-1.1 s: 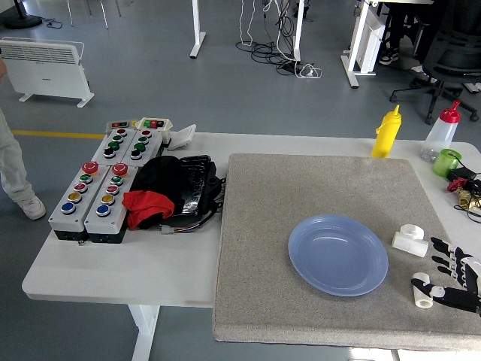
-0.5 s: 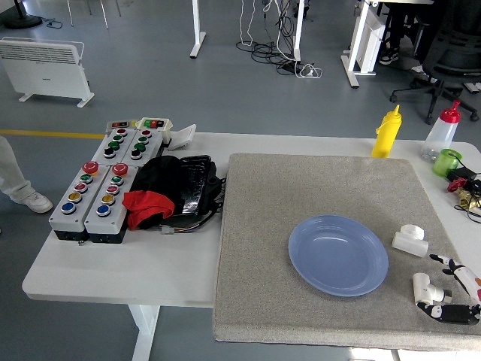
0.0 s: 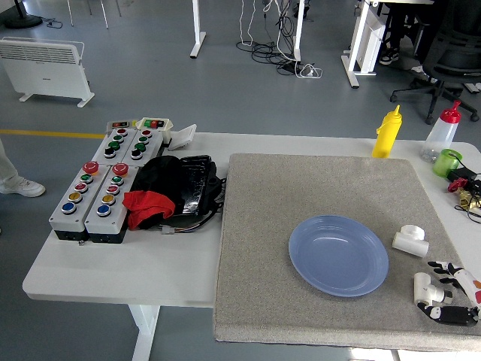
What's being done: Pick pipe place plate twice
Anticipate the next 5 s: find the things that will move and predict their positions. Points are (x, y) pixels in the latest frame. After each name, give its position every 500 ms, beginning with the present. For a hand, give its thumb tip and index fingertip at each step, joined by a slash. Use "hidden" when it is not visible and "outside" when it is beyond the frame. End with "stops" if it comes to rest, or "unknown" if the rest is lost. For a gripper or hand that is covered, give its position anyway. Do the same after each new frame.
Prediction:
white pipe valve with metal stem: (431, 290) (432, 289) (417, 268) (387, 237) (345, 226) (342, 238) (344, 242) stops
white T-shaped pipe fitting: (410, 241) (410, 241) (410, 241) (410, 241) (410, 241) (410, 241) (410, 241) (410, 241) (410, 241) (411, 236) (400, 212)
right robot hand: (419, 304)/(428, 263) (421, 302)/(425, 269) (409, 282)/(408, 249) (381, 251)/(377, 218) (346, 238)/(335, 206) (355, 240)/(343, 198) (390, 227)/(385, 182) (406, 243)/(400, 202) (409, 257)/(400, 220) (407, 251)/(399, 222) (396, 227)/(388, 196)

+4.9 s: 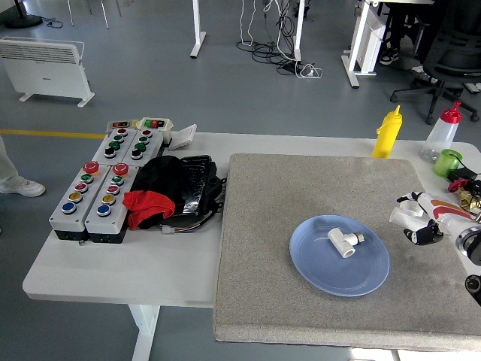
white T-shaped pipe fitting: (408, 216) (365, 221) (339, 248) (341, 258) (339, 267) stops
right robot hand: (404, 231)/(398, 200) (362, 237)/(349, 204) (339, 266)/(319, 232) (343, 272)/(323, 237) (341, 264)/(326, 218) (413, 205)/(416, 168) outside outside outside outside outside

